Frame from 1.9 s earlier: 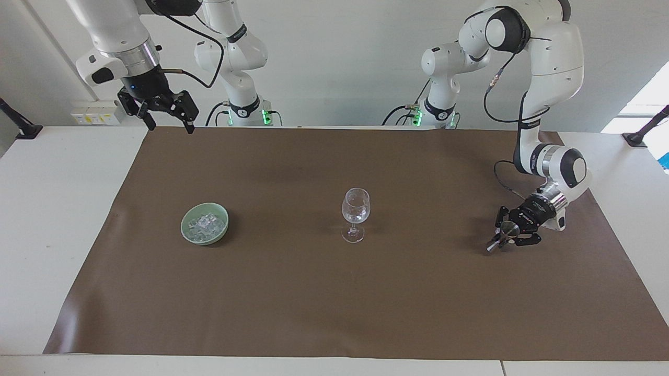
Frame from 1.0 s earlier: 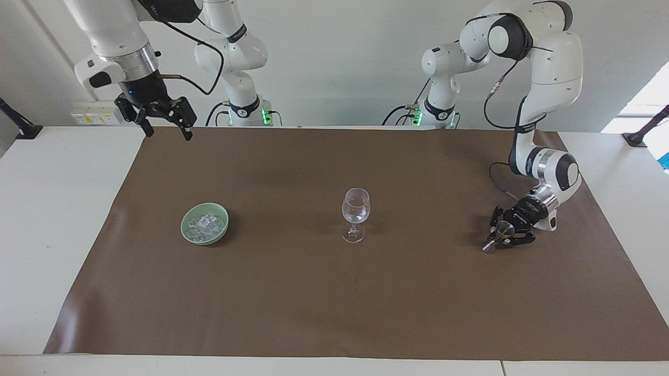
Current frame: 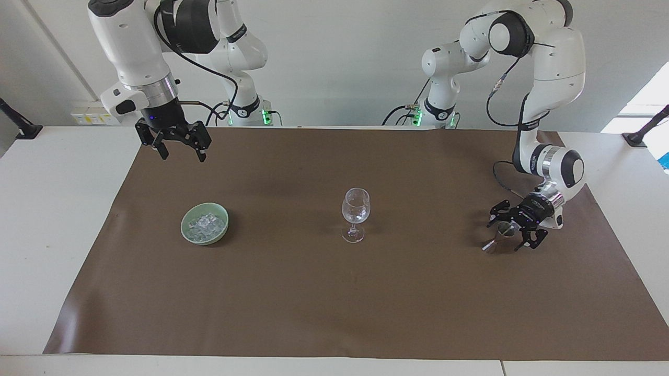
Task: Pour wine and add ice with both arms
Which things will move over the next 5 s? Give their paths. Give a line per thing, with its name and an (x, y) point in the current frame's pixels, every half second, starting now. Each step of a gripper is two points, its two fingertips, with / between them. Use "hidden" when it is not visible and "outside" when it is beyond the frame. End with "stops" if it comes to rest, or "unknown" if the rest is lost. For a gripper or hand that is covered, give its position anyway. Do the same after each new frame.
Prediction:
clear ice cube: (201, 222) (201, 222) (201, 222) (201, 222) (201, 222) (201, 222) (201, 222) (201, 222) (201, 222) (195, 217) (202, 201)
robot's left gripper: (516, 249)/(490, 228) (531, 236)/(505, 215) (538, 225)/(513, 202) (537, 205)/(519, 184) (522, 182)/(517, 165) (521, 171)/(537, 164) (548, 164)/(577, 164) (558, 147)/(591, 147) (556, 124)/(591, 124) (544, 121)/(579, 122) (534, 120)/(571, 122)
robot's right gripper: (167, 157)/(202, 159) (177, 185)/(211, 185) (185, 204)/(217, 201) (188, 217)/(219, 215) (189, 222)/(219, 220) (192, 224)/(216, 222) (193, 225)/(213, 223) (195, 225)/(208, 224) (198, 225)/(206, 225) (192, 221)/(199, 221) (197, 202)/(205, 202)

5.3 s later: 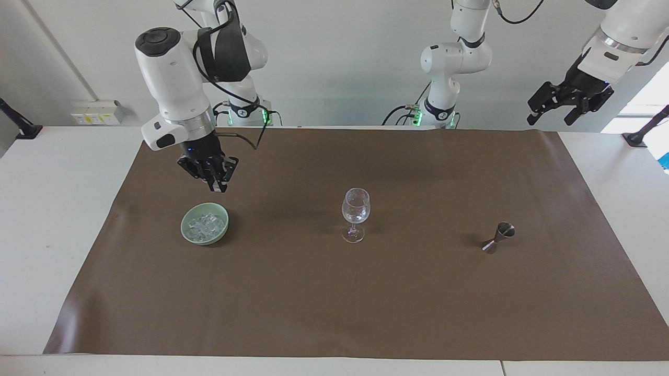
clear ice cube: (217, 188) (281, 179) (326, 181) (346, 190) (356, 194) (360, 198) (359, 202) (357, 213) stops
robot's right gripper: (215, 189)/(223, 190) (281, 178)/(289, 179) (327, 182)/(334, 183) (346, 193)/(353, 193) (356, 199)/(364, 199) (356, 201)/(364, 201) (356, 201)/(364, 202) (353, 200)/(368, 201) (343, 197)/(370, 198) (281, 195)/(317, 200) (221, 179)/(257, 187)

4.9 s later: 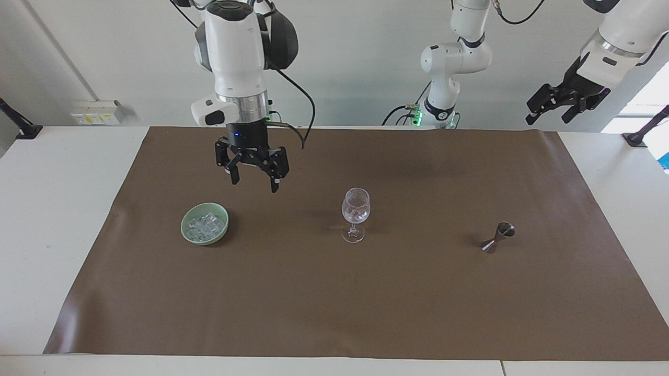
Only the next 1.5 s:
robot's right gripper: (238, 183)/(275, 191) (183, 166)/(218, 174) (155, 162)/(189, 168) (149, 147)/(184, 153)

